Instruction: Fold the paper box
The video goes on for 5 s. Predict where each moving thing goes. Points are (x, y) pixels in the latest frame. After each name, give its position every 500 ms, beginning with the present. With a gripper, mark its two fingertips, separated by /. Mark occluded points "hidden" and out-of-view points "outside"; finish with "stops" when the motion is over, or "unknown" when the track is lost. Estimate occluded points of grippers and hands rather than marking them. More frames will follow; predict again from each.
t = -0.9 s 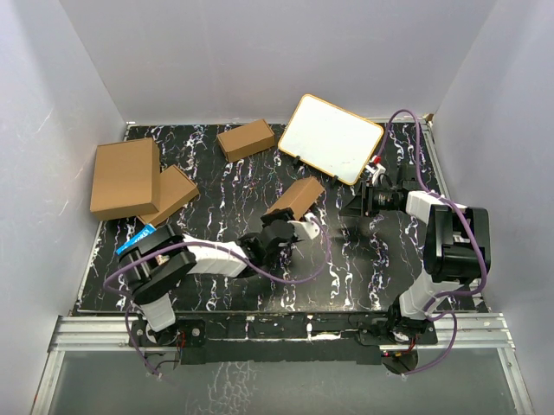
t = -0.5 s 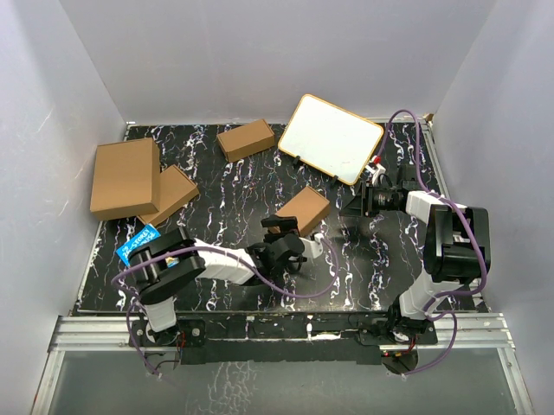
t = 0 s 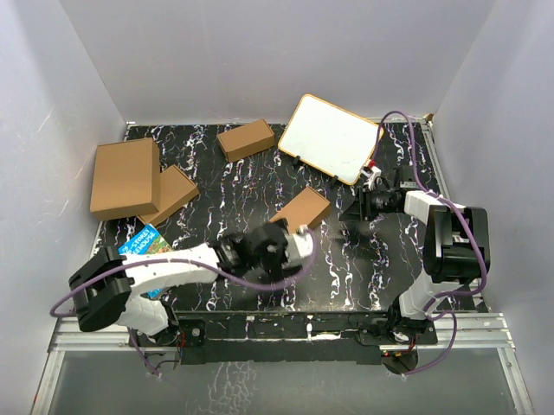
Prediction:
robot's left gripper: (276, 234)/(287, 264) (253, 207)/(273, 207) (271, 218)/(280, 217) (278, 223)/(286, 222) (273, 226)/(289, 222) (284, 206)/(299, 202) (293, 206)/(306, 203) (280, 200)/(297, 196) (273, 218)/(290, 215) (276, 224)/(293, 221) (280, 227)/(293, 226)
robot's right gripper: (338, 218)/(342, 216) (302, 241)/(303, 240) (292, 250)/(293, 249) (293, 249)/(294, 248) (311, 232)/(312, 231) (329, 223)/(330, 221) (321, 210)/(322, 208) (333, 216)/(335, 214) (310, 239)/(311, 238) (308, 250)/(309, 250) (300, 250)/(301, 250)

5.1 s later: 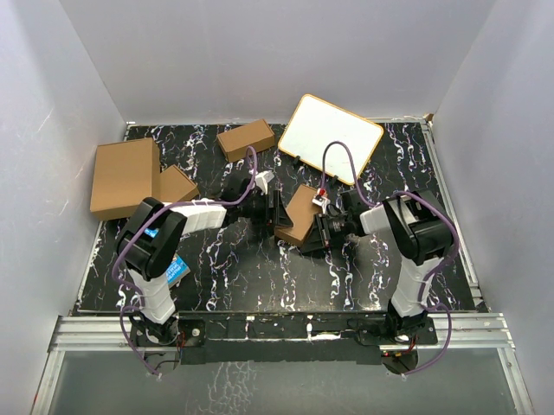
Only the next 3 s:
robot's left gripper: (280, 227)/(293, 225) (277, 229)/(294, 226) (255, 197)/(276, 196) (232, 182)/(257, 186) (219, 183)/(246, 186) (201, 138)/(229, 138) (200, 133)/(228, 135)
robot's right gripper: (299, 250)/(300, 250) (302, 246)/(303, 246) (314, 235)/(314, 234) (337, 213)/(339, 211) (353, 185)/(371, 166) (373, 131)/(403, 118) (377, 114)/(407, 106)

